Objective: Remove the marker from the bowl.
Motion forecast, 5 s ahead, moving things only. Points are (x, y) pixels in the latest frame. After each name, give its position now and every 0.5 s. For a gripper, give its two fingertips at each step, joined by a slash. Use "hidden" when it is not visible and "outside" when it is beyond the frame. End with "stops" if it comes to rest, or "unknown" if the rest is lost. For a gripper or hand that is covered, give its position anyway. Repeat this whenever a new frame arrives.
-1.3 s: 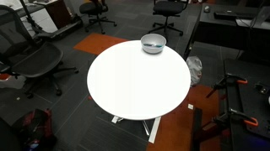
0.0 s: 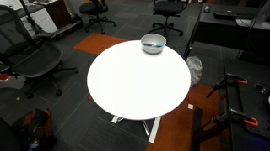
gripper: outside outside outside/(182, 6) (172, 12)/(169, 19) (165, 22)/(162, 30) (160, 27)/(157, 35) (156, 31)/(153, 38) (154, 36)/(152, 44) (153, 39)/(150, 46) (152, 41)/(149, 48) (150, 44)/(149, 47)

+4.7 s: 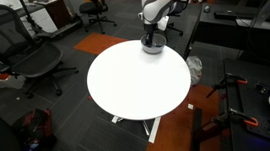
teal-capped marker: (153, 45) (153, 45) (153, 42) (152, 36) (151, 33) (147, 42) (145, 52) (144, 60) (143, 68) (142, 72) (142, 72)
gripper: (151, 43)/(149, 48) (150, 45)/(150, 46) (150, 41)/(149, 43) (149, 33)/(149, 34) (147, 32)/(146, 34) (141, 42)/(141, 44) (140, 52)/(140, 54) (140, 59)/(140, 61) (138, 57)/(138, 63) (135, 48)/(135, 59) (133, 38)/(133, 49)

